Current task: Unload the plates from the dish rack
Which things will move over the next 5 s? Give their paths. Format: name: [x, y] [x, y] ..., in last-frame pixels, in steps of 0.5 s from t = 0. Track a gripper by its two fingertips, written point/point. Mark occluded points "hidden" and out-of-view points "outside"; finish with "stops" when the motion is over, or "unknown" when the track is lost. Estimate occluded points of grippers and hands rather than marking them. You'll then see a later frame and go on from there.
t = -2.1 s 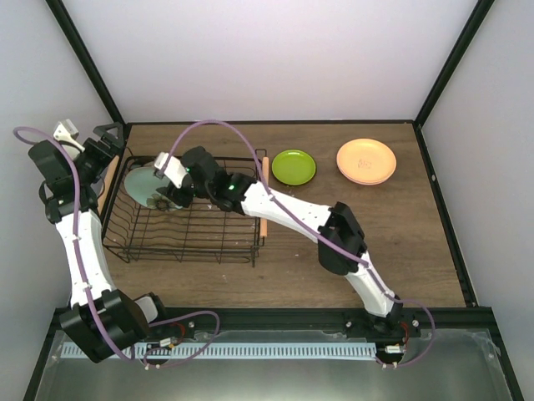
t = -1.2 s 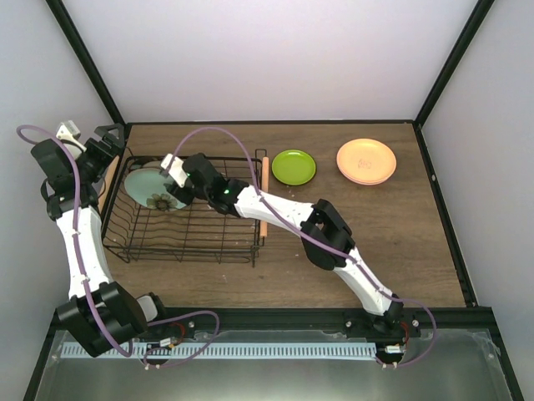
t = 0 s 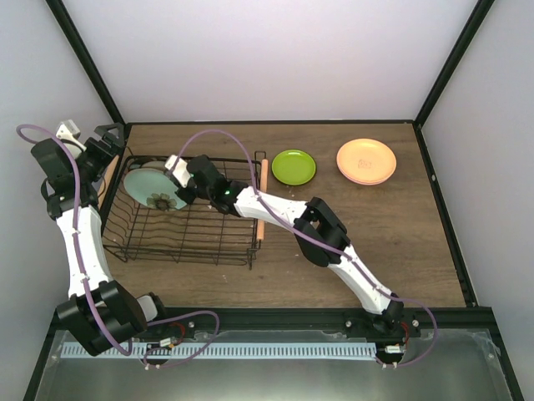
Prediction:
mint green plate with flower: [155, 190] [156, 181] [157, 171] [187, 145] [285, 105] [354, 126] [366, 153] [369, 158] stops
robot's left gripper: [105, 145]/[120, 125] [105, 145]/[120, 124] [105, 144]/[120, 124] [96, 127]/[110, 107] [97, 123]/[109, 103] [98, 125]/[111, 105] [98, 126]/[112, 106] [99, 127]/[112, 107] [101, 127]/[115, 108] [102, 129]/[117, 110] [102, 131]/[117, 112]
robot's right gripper: [173, 179]/[174, 177] [174, 179]/[175, 177] [176, 160]/[177, 159] [203, 147]/[204, 145] [312, 78]/[314, 78] [387, 141]/[388, 142] [386, 160]/[387, 161] [383, 159]/[392, 172] [392, 159]/[405, 172] [326, 91]/[342, 96] [185, 162]/[199, 144]

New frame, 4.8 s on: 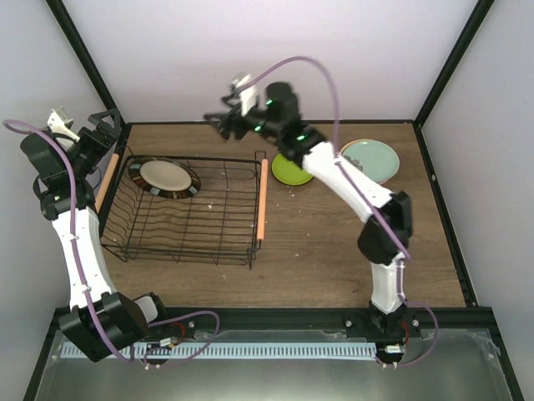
cream plate with dark striped rim: [164, 177] [164, 177] [164, 177] [166, 175] [162, 181] [175, 157] [224, 106] [313, 132] [371, 150] [370, 156] [367, 160]
robot's right gripper: [206, 117]/[224, 100] [182, 178]/[192, 159] [176, 173]/[184, 157] [182, 162]/[183, 161] [177, 168]/[177, 167] [189, 149]/[189, 148] [257, 82]/[258, 81] [389, 112]/[390, 113] [396, 152]/[397, 153] [392, 164]/[395, 168] [386, 168]/[398, 184]

